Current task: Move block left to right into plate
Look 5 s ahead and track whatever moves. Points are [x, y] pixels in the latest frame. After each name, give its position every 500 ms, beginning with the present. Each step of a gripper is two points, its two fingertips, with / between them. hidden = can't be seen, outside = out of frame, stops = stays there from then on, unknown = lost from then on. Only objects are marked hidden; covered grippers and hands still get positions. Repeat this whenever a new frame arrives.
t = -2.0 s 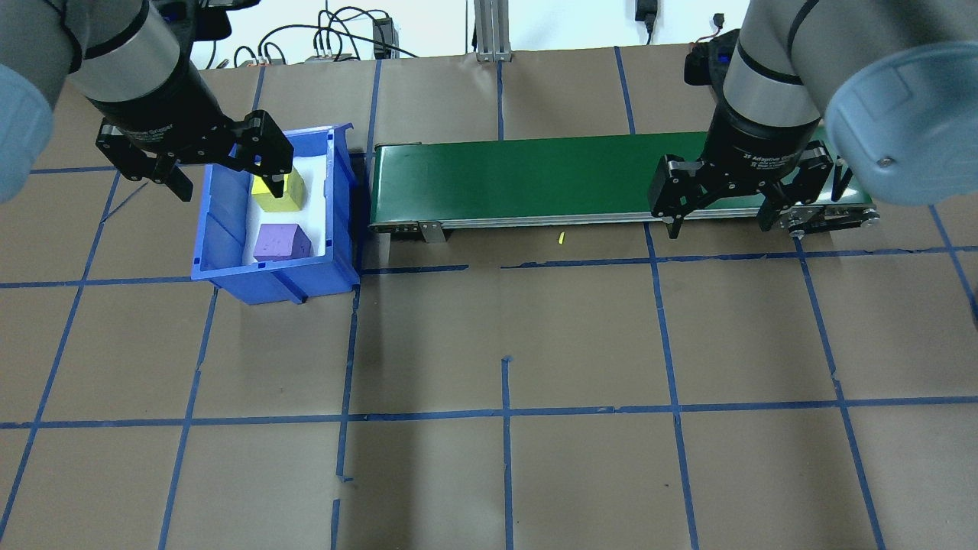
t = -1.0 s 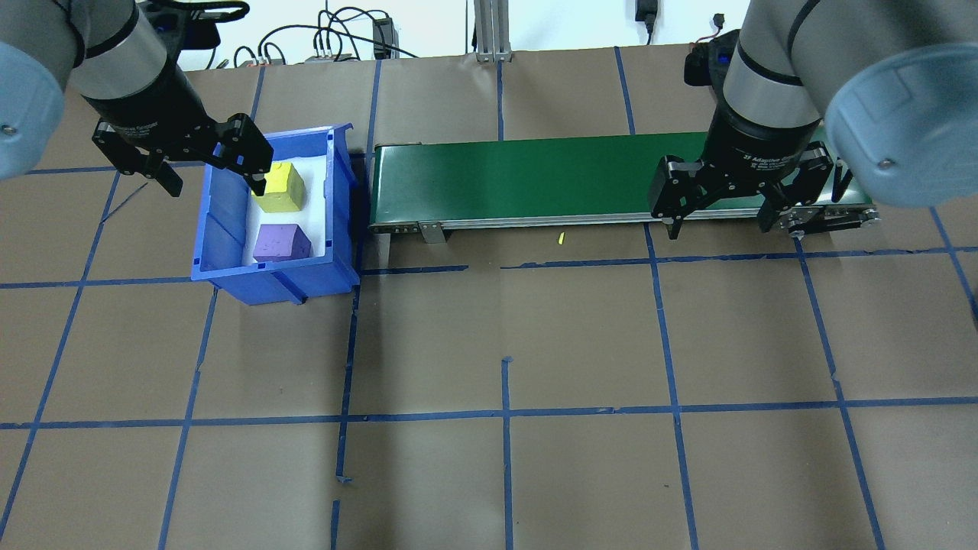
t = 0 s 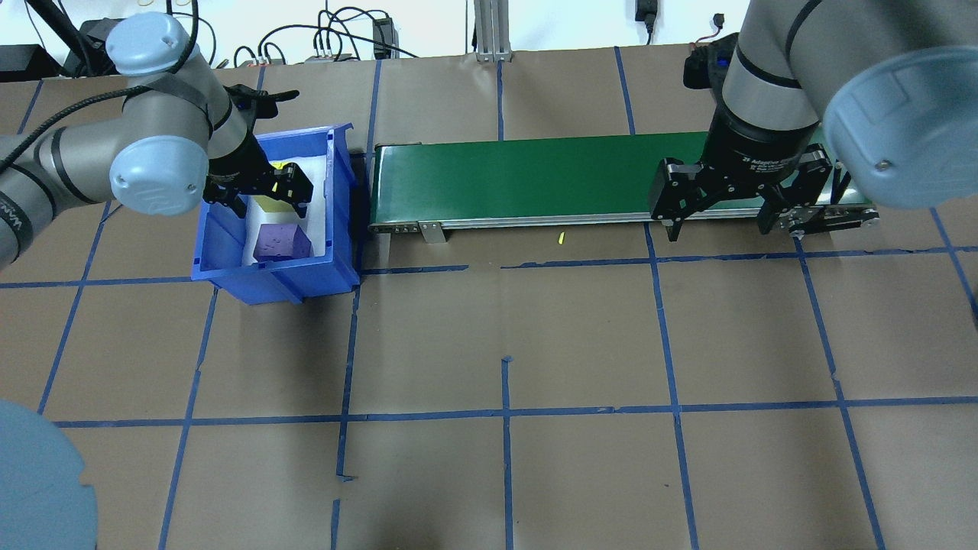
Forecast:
purple block: [281, 243] [281, 243] [281, 243] [268, 196] [302, 146] [382, 145] [405, 167] [424, 169] [443, 168] [464, 168] [484, 167]
left gripper: [240, 214]/[303, 212] [247, 230]/[306, 229] [257, 234]/[298, 235] [241, 182]/[283, 185] [272, 130]/[315, 132] [356, 130]/[397, 132] [381, 155]/[424, 156] [362, 144]/[425, 143] [300, 129]/[367, 129] [245, 153]/[308, 151] [244, 174]/[299, 174]
right gripper: [672, 240]/[764, 232] [672, 240]/[764, 232] [672, 240]/[764, 232] [672, 240]/[764, 232] [673, 239]/[765, 232] [675, 234]/[764, 228] [656, 213]/[739, 209] [616, 181]/[686, 180] [590, 162]/[654, 165] [576, 154]/[634, 164] [572, 154]/[630, 165]

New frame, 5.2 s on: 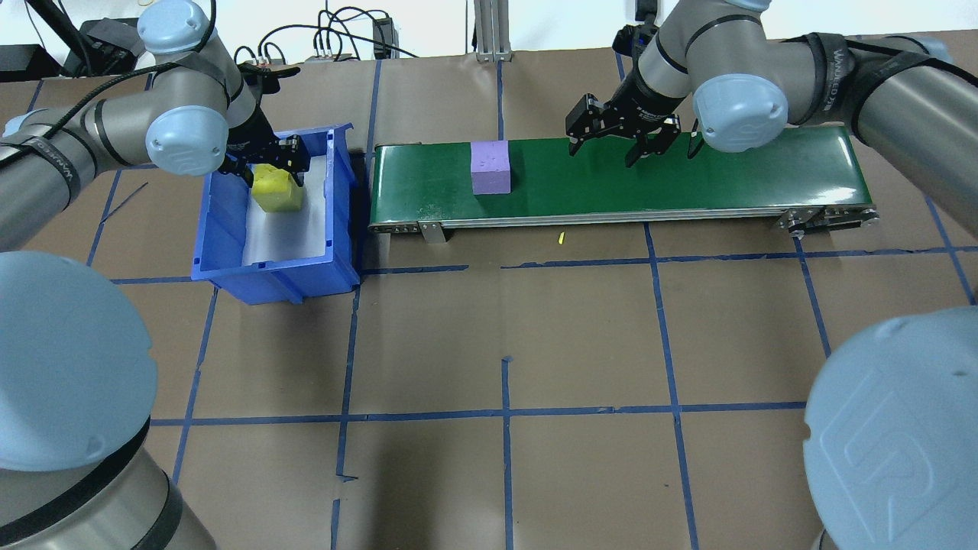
purple block: [491, 167] [512, 167] [531, 166] [551, 165] [572, 165] [590, 165] [628, 157] [779, 138] hidden hidden hidden
yellow block: [278, 186] [273, 173] [312, 155] [359, 151] [405, 160] [414, 166] [431, 167] [451, 166] [470, 165] [491, 164] [511, 163]
left gripper: [249, 182]/[300, 182] [248, 164]/[291, 170] [284, 145]/[331, 151] [330, 140]/[377, 146] [379, 151]/[422, 154] [374, 153]/[425, 154] [335, 144]/[403, 142] [242, 159]/[322, 157] [190, 185]/[282, 182] [179, 190]/[272, 187] [173, 189]/[268, 186]
right gripper: [572, 154]/[630, 165] [572, 154]/[630, 165] [572, 154]/[629, 166] [572, 155]/[628, 167] [572, 156]/[628, 168] [572, 160]/[627, 171] [603, 160]/[651, 165] [766, 151]/[802, 139] outside outside outside

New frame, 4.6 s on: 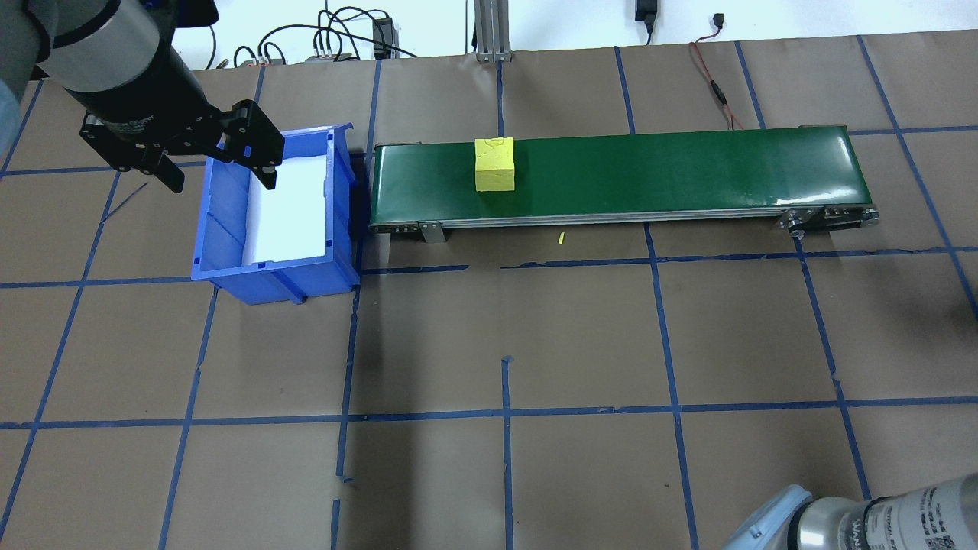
yellow block: [495, 163] [515, 162] [535, 162] [554, 161] [574, 160] [595, 160] [615, 160] [637, 160] [680, 150] [914, 156] hidden
right gripper: outside outside outside [850, 202]/[909, 200] [703, 165]/[765, 176] [624, 156]/[682, 175] [611, 154]/[667, 170] [615, 156]/[668, 167] [666, 157]/[712, 145] [895, 167]/[944, 137] outside

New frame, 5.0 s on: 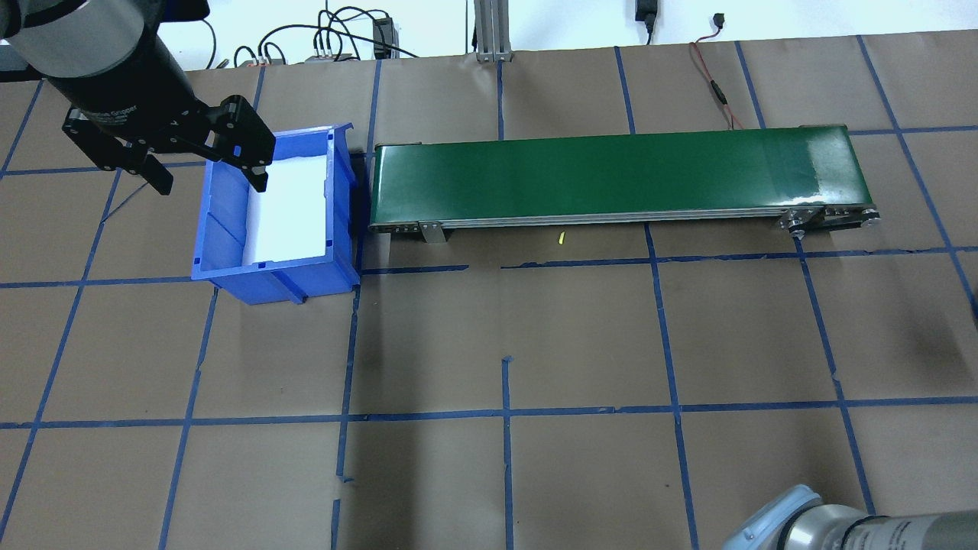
right gripper: outside outside outside outside [827, 192]/[909, 185] [735, 192]/[821, 190] [647, 192]/[736, 195] [631, 190]/[720, 191] [659, 189]/[748, 185] stops

